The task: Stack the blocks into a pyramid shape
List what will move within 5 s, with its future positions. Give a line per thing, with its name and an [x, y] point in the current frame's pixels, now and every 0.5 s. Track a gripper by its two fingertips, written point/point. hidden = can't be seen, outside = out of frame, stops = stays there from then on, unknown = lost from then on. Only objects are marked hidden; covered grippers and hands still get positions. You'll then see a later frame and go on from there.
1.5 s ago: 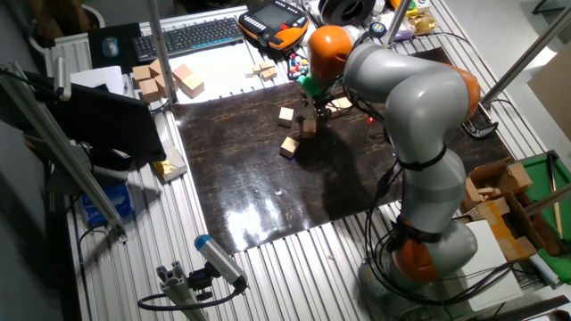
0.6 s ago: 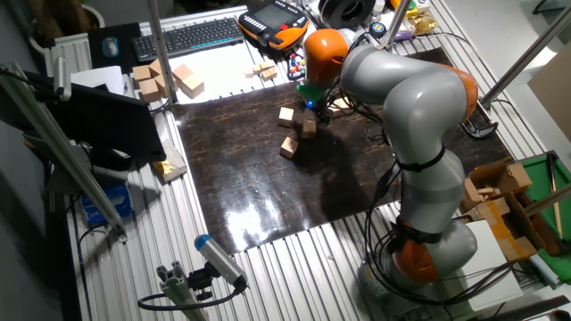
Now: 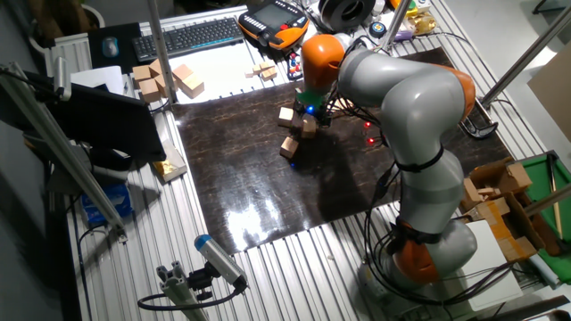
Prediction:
wooden cube: [309, 128] [309, 128] [309, 128] [309, 129] [310, 128] [312, 122] [317, 114] [328, 105] [336, 100] [341, 97] [341, 98]
gripper: [299, 117]/[319, 126] [298, 120]/[319, 125] [298, 125]/[319, 127] [298, 128]/[318, 128] [301, 128]/[314, 128] [302, 121]/[315, 121] [309, 111]/[322, 114] [320, 102]/[333, 106] [331, 96]/[342, 103] stops

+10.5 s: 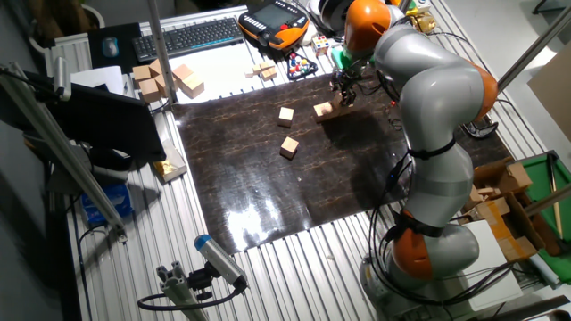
gripper: [331, 90]/[338, 105] [322, 94]/[328, 109] [313, 100]/[320, 114] [309, 102]/[318, 116] [310, 101]/[317, 116] [311, 101]/[317, 116] [312, 100]/[316, 116] [303, 102]/[305, 118] [294, 104]/[293, 119] [291, 105]/[289, 120] [289, 107]/[286, 122]

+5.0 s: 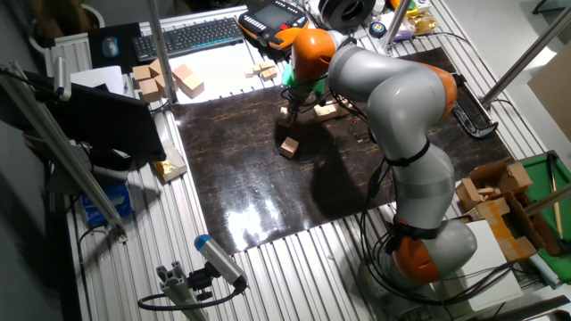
wooden cube: [285, 117] [285, 117] [286, 116] [292, 112] [300, 107] [306, 106] [313, 104] [318, 103] [322, 102] [326, 101] [327, 102]
gripper: [289, 106]/[287, 122] [287, 108]/[285, 123] [287, 110]/[286, 121] [291, 106]/[292, 118] [302, 99]/[304, 111] [311, 96]/[314, 108] [315, 96]/[319, 108] [314, 97]/[320, 108] [316, 96]/[322, 106] [323, 95]/[329, 106] [324, 95]/[331, 106]

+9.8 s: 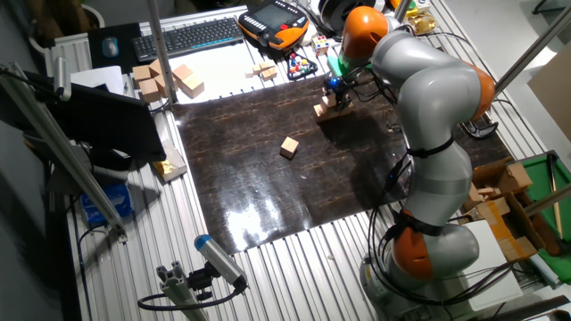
gripper: [325, 95]/[332, 109] [325, 94]/[332, 108] [320, 93]/[329, 108] [314, 100]/[324, 113] [307, 107]/[318, 120] [304, 112]/[315, 124] [301, 117]/[313, 129] [301, 118]/[312, 130] [301, 118]/[311, 130] [301, 118]/[311, 131] [292, 126]/[303, 138]

